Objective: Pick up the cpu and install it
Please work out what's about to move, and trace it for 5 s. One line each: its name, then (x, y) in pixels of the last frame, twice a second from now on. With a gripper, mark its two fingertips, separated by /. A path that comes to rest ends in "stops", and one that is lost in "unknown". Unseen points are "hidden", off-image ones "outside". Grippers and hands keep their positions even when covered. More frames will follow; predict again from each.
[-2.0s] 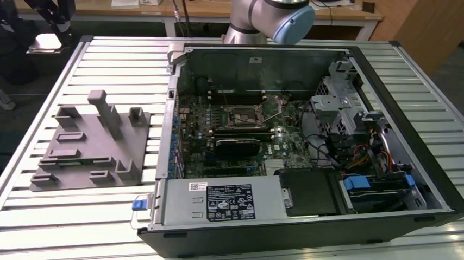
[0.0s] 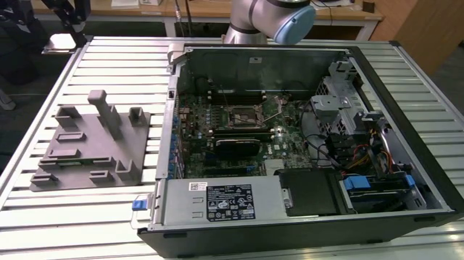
silver cpu: (62, 43) (65, 43) (68, 43) (72, 43) (76, 43) (82, 43) (88, 43) (94, 43) (102, 43) (108, 43) (113, 43)
gripper: (85, 54)/(56, 54) (88, 54)/(59, 54) (91, 54)/(62, 54) (95, 54)/(66, 54) (99, 54)/(70, 54) (104, 54)/(75, 54) (110, 53)/(81, 54) (116, 53)/(88, 54) (124, 53)/(95, 54) (129, 53)/(101, 54) (134, 53)/(105, 54)

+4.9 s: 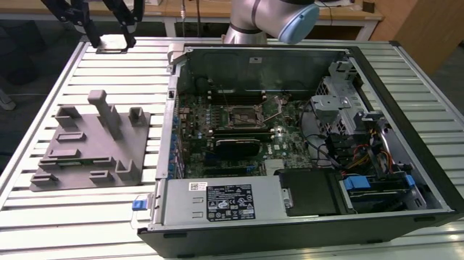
silver cpu: (112, 43) (118, 44) (124, 44) (132, 44) (142, 44) (152, 44) (162, 44) (171, 45) (176, 45) (180, 45) (184, 45)
gripper: (133, 53)/(104, 54) (138, 53)/(109, 54) (143, 53)/(115, 54) (151, 53)/(123, 54) (160, 53)/(132, 54) (170, 53)/(143, 54) (183, 53)/(155, 54) (188, 54)/(161, 54) (193, 54)/(166, 54) (197, 54)/(170, 54) (199, 54)/(172, 54)

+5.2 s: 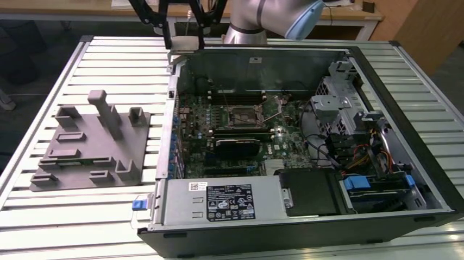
silver cpu: (185, 45) (190, 45) (194, 45) (196, 45) (200, 45) (205, 45) (208, 45) (210, 45) (212, 45) (214, 45) (217, 46)
gripper: (200, 54)/(173, 54) (205, 54)/(178, 54) (208, 54)/(182, 55) (211, 54)/(184, 55) (214, 54)/(187, 55) (219, 55)/(192, 55) (222, 55)/(196, 56) (224, 55)/(198, 55) (226, 54)/(200, 55) stops

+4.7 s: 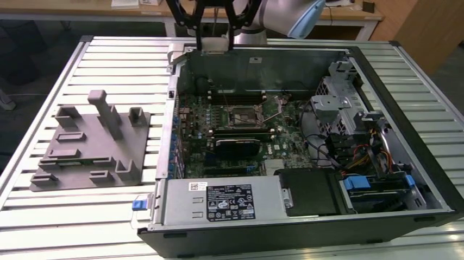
silver cpu: (215, 45) (217, 46) (223, 46) (230, 46) (234, 46) (239, 46) (243, 46) (248, 46) stops
gripper: (228, 55)/(202, 55) (229, 55)/(203, 55) (234, 56)/(208, 56) (241, 56)/(216, 56) (247, 55)/(222, 55) (251, 54)/(227, 54) (256, 53)/(231, 54) stops

